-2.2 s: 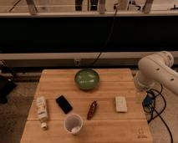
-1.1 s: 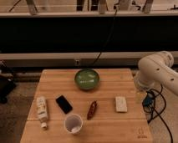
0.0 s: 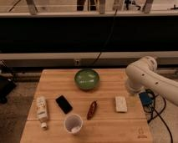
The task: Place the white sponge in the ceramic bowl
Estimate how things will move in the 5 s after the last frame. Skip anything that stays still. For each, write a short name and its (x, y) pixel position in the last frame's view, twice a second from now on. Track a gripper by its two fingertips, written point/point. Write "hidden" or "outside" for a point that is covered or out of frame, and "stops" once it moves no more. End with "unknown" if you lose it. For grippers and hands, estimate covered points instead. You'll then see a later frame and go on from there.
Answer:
white sponge: (121, 104) (121, 104) (121, 104) (121, 104) (121, 104) (121, 104) (121, 104) (120, 103) (120, 103) (120, 102) (119, 97)
robot's right gripper: (131, 106)/(125, 87) (127, 109)/(119, 91) (126, 112)/(116, 95) (126, 113)/(115, 97) (127, 115)/(115, 99) (127, 115)/(116, 100) (127, 115)/(116, 100) (127, 115)/(115, 100) (125, 113)/(116, 101) (122, 108)/(118, 103) (120, 103)/(119, 102)

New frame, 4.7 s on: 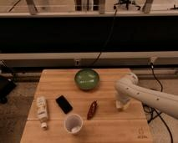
white sponge: (120, 102) (119, 95) (114, 89) (108, 83) (102, 79) (97, 78) (94, 76) (92, 76) (91, 76) (91, 76) (91, 78)
robot's right gripper: (121, 106)/(119, 103) (119, 100)/(118, 99) (115, 93)/(114, 92) (110, 88)/(109, 87) (103, 84)/(102, 84) (99, 82)/(98, 81) (96, 81)/(95, 80) (95, 81)/(94, 80) (96, 82)/(93, 79) (98, 84)/(89, 77) (99, 85)/(87, 76)

